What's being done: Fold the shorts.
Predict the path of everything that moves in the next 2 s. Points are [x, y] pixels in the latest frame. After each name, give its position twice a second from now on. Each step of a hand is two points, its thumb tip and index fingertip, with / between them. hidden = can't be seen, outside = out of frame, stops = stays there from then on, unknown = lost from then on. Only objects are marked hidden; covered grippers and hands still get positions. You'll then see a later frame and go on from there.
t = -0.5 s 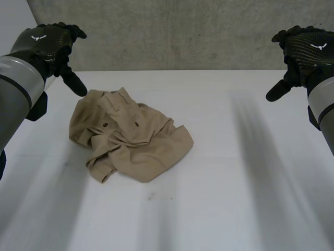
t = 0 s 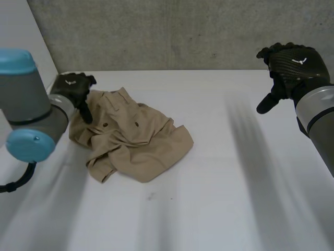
tan shorts: [128, 135] [134, 134] [137, 134] [137, 134] [147, 140]
left robot hand: [89, 121]/[95, 82] [174, 168]/[190, 131] [228, 201]/[253, 159] [133, 136]/[142, 104] [176, 150]/[191, 126]
right robot hand: [259, 111]/[258, 56] [263, 109]/[261, 54] [270, 108]/[268, 53] [264, 121]/[258, 72] [266, 124]/[260, 76]

